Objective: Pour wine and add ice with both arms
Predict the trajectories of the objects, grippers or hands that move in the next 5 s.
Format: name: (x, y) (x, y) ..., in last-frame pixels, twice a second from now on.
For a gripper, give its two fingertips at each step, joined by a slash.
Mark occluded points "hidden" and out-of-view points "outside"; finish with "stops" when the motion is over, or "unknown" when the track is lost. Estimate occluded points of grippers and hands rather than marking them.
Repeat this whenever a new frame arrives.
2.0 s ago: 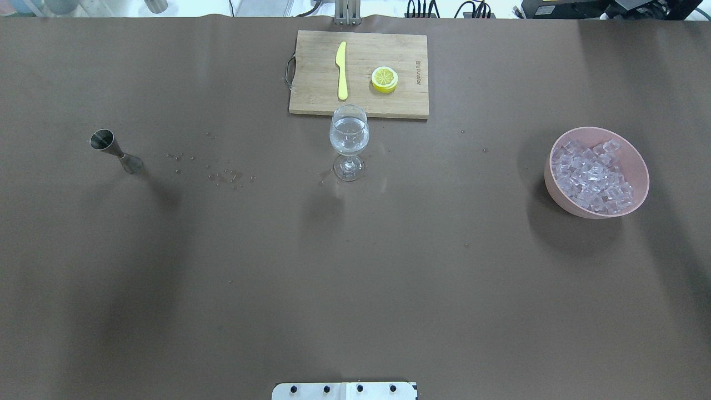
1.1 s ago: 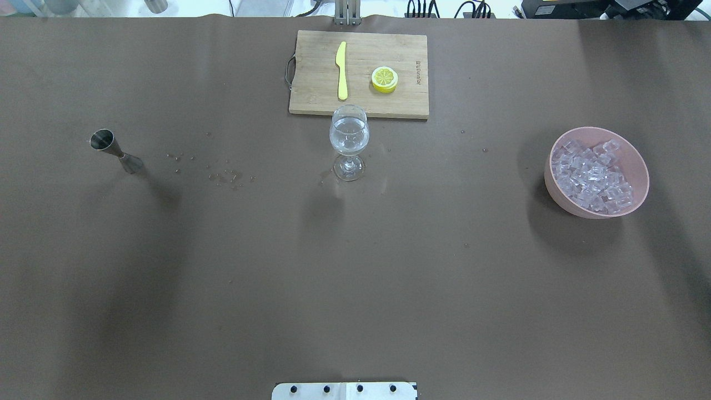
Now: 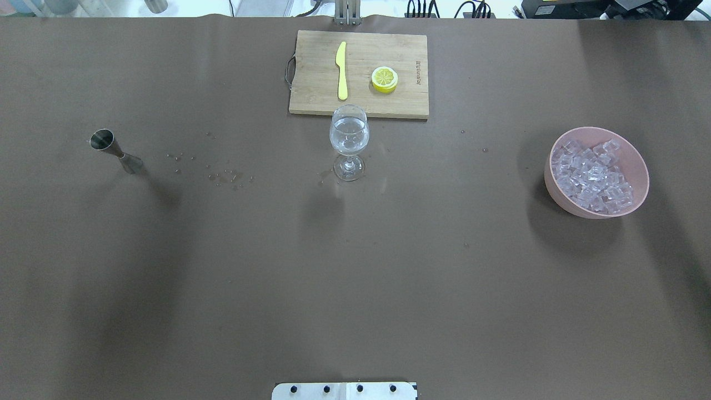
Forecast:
robot's left gripper: outside outside outside outside outside outside (19, 156)/(73, 147) (33, 175)/(88, 164) (53, 185)/(103, 173) (66, 179)/(112, 165) (73, 175)/(118, 161)

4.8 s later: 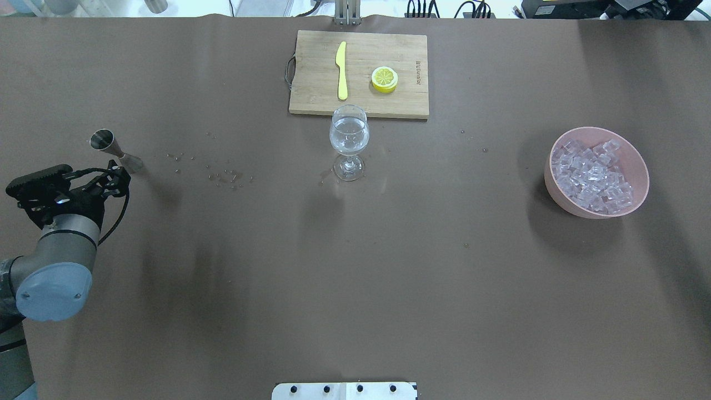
robot's left gripper: (67, 177)/(113, 163) (91, 173)/(134, 159) (96, 175)/(139, 162) (97, 175)/(140, 163) (98, 170)/(140, 157) (88, 159)/(130, 146) (93, 157)/(134, 143) (94, 153)/(129, 142) (106, 144)/(127, 137) (106, 143)/(123, 137) (107, 143)/(121, 139)

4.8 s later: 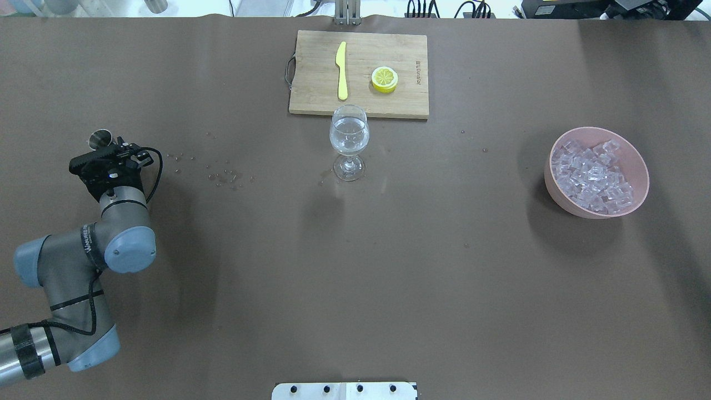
steel jigger: (114, 151) (114, 142) (113, 132) (125, 116) (149, 93) (198, 100) (249, 109) (288, 118) (311, 126) (324, 132) (327, 134)
robot's left gripper: (106, 143)/(121, 138) (109, 142)/(120, 138) (109, 134)/(120, 130) (112, 109)/(124, 106) (143, 86)/(156, 83) (192, 81)/(205, 80) (247, 97)/(260, 99) (288, 121)/(301, 124) (315, 120)/(327, 124) (326, 127)/(337, 132) (325, 136)/(336, 141)

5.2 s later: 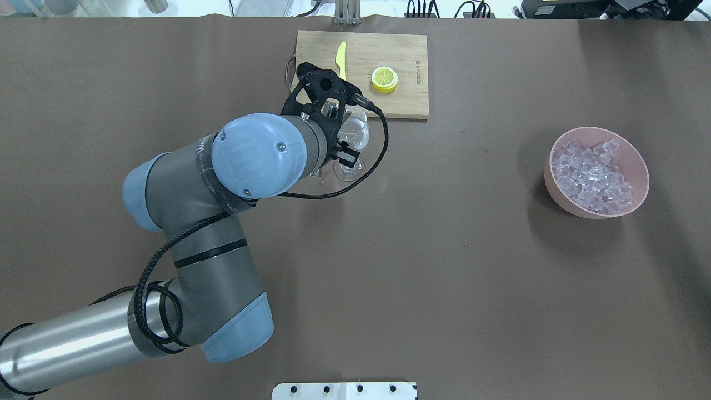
steel jigger: (327, 134) (328, 130) hidden hidden hidden hidden hidden hidden hidden hidden (149, 27)
robot's left gripper: (326, 134)/(337, 139) (324, 126)/(335, 133) (319, 123)/(330, 130) (317, 117)/(327, 125) (308, 115)/(318, 124) (306, 110)/(315, 120) (297, 104)/(305, 115) (300, 97)/(308, 109) (297, 88)/(305, 99) (241, 49)/(253, 59) (177, 10)/(192, 16)

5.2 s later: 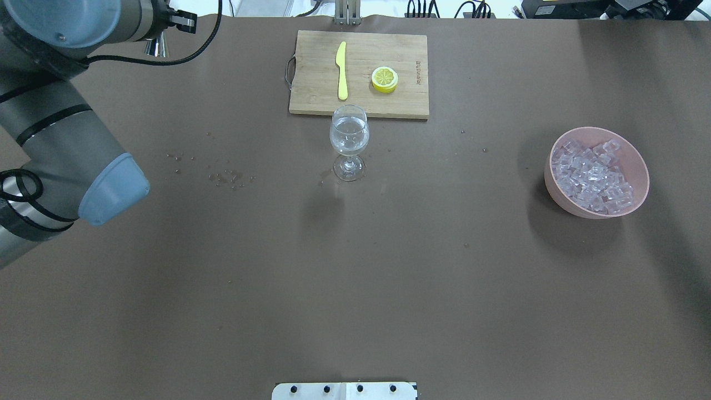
steel jigger: (149, 27) (134, 28) (106, 38) (79, 48) (61, 62) (61, 82) (72, 99) (83, 113) (96, 120) (102, 127) (102, 128)
robot's left gripper: (161, 11)/(175, 15) (124, 21)/(138, 21) (91, 29)/(104, 29) (67, 38)/(79, 36) (54, 63)/(65, 60) (59, 73)/(71, 70) (69, 89)/(80, 86) (81, 106)/(92, 103) (94, 109)/(105, 106) (101, 119)/(111, 115) (100, 120)/(110, 117)
robot's right gripper: outside outside (687, 125)/outside (636, 128)/(686, 127) (609, 138)/(658, 135) (600, 145)/(646, 142) (591, 155)/(636, 151) stops

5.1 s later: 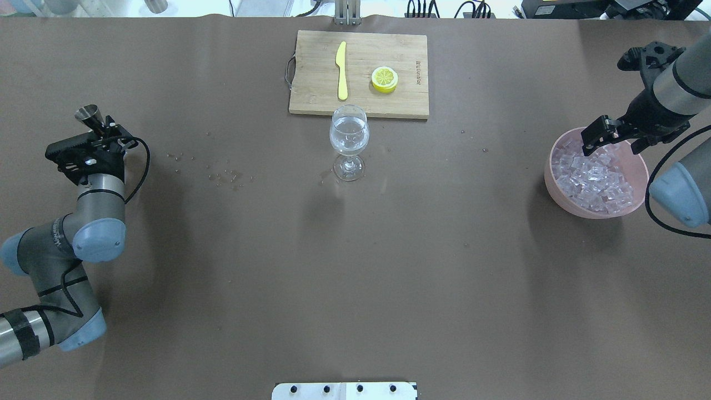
robot's left gripper: (100, 120)/(110, 117) (96, 122)/(112, 117) (97, 122)/(114, 117) (84, 128)/(125, 118) (69, 128)/(112, 118) (62, 127)/(106, 116) (63, 116)/(110, 108) (49, 96)/(100, 92) (4, 65)/(58, 65) outside/(17, 61) outside/(14, 60)
robot's right gripper: (587, 152)/(632, 150) (587, 152)/(632, 150) (586, 152)/(632, 150) (586, 151)/(631, 149) (586, 151)/(631, 149) (586, 151)/(632, 149) (587, 151)/(632, 149) (590, 160)/(636, 157) (585, 170)/(629, 165) (579, 175)/(621, 169) (584, 178)/(615, 173)

